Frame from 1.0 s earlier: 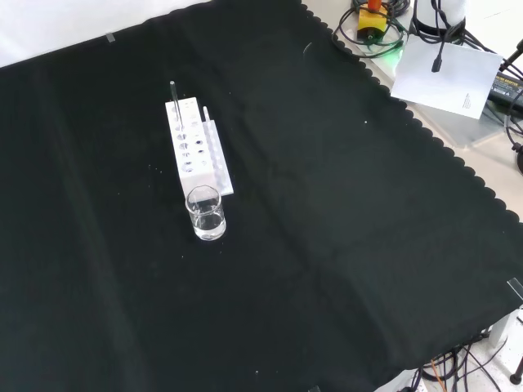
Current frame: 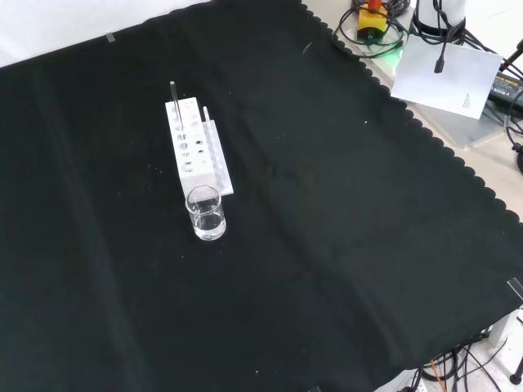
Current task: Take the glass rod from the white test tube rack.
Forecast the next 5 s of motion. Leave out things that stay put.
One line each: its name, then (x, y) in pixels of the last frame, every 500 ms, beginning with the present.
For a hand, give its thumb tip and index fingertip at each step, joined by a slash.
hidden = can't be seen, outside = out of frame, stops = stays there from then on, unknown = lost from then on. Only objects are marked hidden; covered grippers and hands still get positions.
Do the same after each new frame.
white robot hand: outside outside outside outside (195, 11)/(133, 0) (185, 20)/(123, 8) (180, 42)/(121, 35) (177, 68)/(123, 66) (184, 82)/(131, 82) (187, 90)/(138, 93) (186, 91)/(153, 97)

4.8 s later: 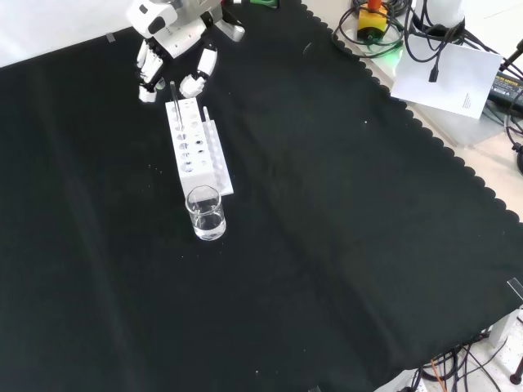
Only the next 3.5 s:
glass rod: (180, 117) (180, 117) (178, 117) (176, 118) (177, 118) (175, 113) (172, 105) (169, 96)
white robot hand: (186, 91)/(149, 97) (185, 91)/(160, 96) (180, 92)/(163, 95) (178, 93)/(161, 98) (179, 95)/(160, 103) (179, 88)/(161, 96) (179, 75)/(163, 80) (178, 61)/(164, 64)

